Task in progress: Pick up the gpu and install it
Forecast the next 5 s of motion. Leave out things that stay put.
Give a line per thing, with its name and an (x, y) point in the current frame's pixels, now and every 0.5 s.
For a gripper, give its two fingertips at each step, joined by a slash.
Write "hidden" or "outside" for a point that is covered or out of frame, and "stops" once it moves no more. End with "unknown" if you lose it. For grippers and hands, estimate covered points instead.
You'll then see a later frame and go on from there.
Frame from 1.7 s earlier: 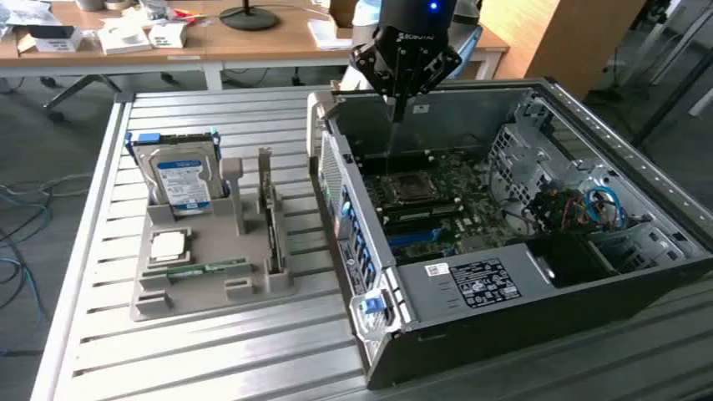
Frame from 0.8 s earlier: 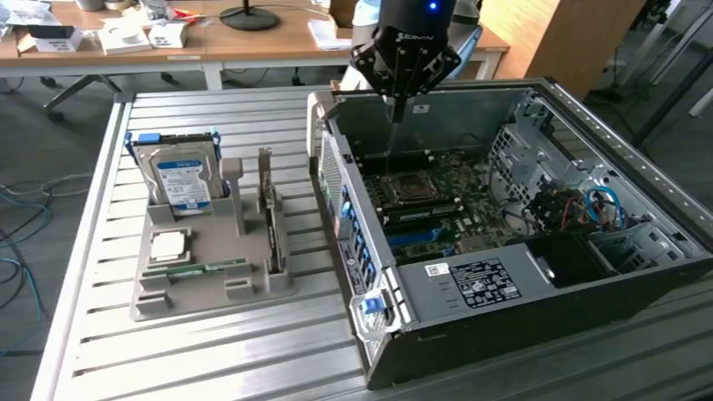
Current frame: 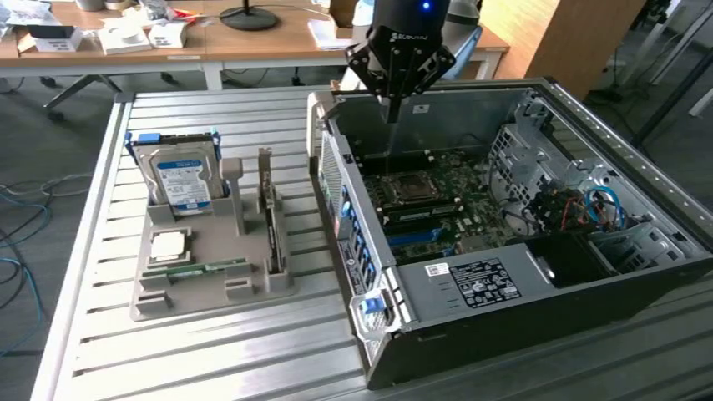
gripper: (388, 118)/(388, 118) (381, 119)/(380, 119) (373, 119)/(372, 119) (363, 120)/(362, 120) (354, 121)/(353, 121) (344, 121)/(343, 121) (334, 121)/(334, 121) (325, 122)/(325, 122) (316, 122)/(315, 122) (307, 123)/(306, 123) (298, 124)/(297, 124)

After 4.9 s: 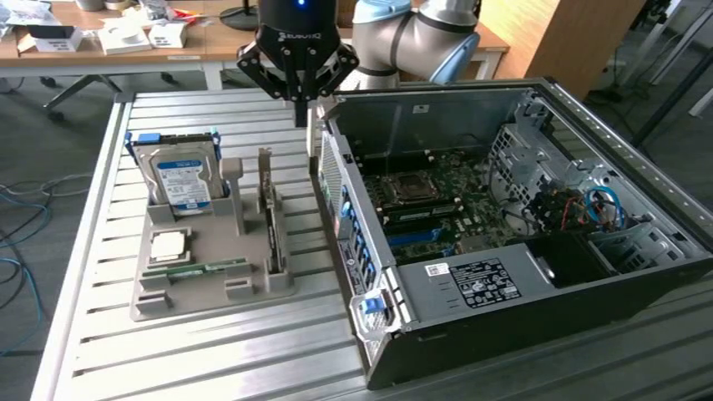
gripper: (299, 123)/(299, 123) (290, 124)/(289, 124) (280, 125)/(280, 125) (271, 126)/(270, 126) (263, 126)/(263, 126) (263, 127)/(262, 127) (263, 129)/(263, 129) (263, 133)/(263, 133) (263, 138)/(262, 138) (262, 142)/(261, 142) (261, 145)/(260, 145)

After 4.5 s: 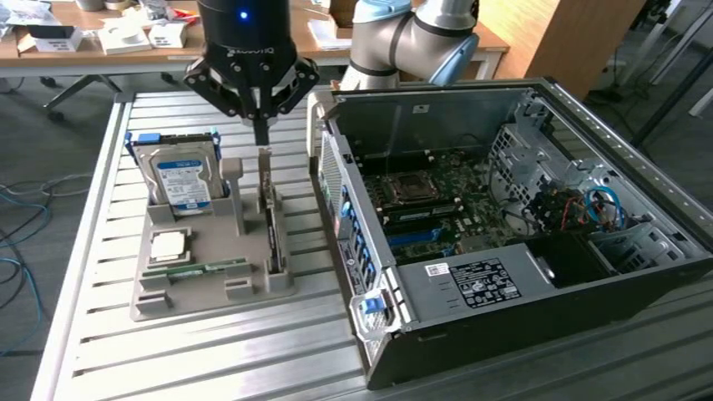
gripper: (262, 142)/(261, 142) (261, 145)/(260, 145) (260, 146)/(259, 146) (259, 146)/(259, 146) (259, 146)/(259, 146) (265, 146)/(253, 146) (273, 145)/(245, 146) (276, 144)/(242, 146) (276, 150)/(243, 152) (277, 156)/(243, 158) (277, 162)/(244, 164)

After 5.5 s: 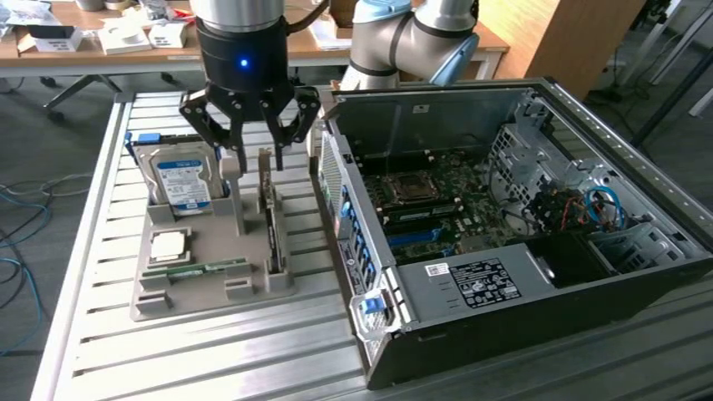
gripper: (277, 168)/(245, 170) (278, 173)/(246, 175) (278, 177)/(247, 179) (278, 180)/(247, 182) stops

